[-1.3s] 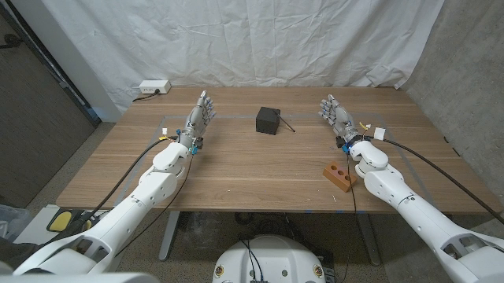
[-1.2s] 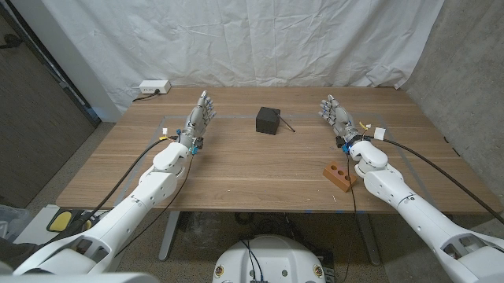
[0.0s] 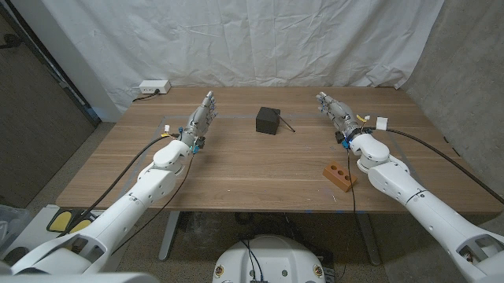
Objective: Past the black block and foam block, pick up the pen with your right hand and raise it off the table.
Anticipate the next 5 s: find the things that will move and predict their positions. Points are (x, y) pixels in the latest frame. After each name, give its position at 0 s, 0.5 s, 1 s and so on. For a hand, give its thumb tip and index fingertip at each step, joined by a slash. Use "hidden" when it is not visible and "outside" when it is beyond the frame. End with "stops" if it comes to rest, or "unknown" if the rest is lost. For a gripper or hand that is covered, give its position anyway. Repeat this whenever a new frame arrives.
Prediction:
right robot hand: (321, 99)/(320, 93) (312, 102)/(313, 93) (303, 105)/(305, 94) (295, 112)/(298, 100) (290, 120)/(292, 108) (285, 122)/(287, 112) (281, 124)/(283, 114) (280, 124)/(283, 116) stops

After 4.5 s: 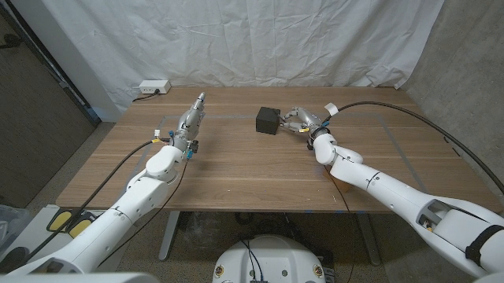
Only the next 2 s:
thin dark pen: (283, 120) (283, 121) (283, 123) (283, 123) (285, 110)
right robot hand: (280, 123)/(283, 119) (279, 122)/(283, 119) (278, 122)/(283, 119) (279, 121)/(284, 118) (280, 108)/(285, 105)

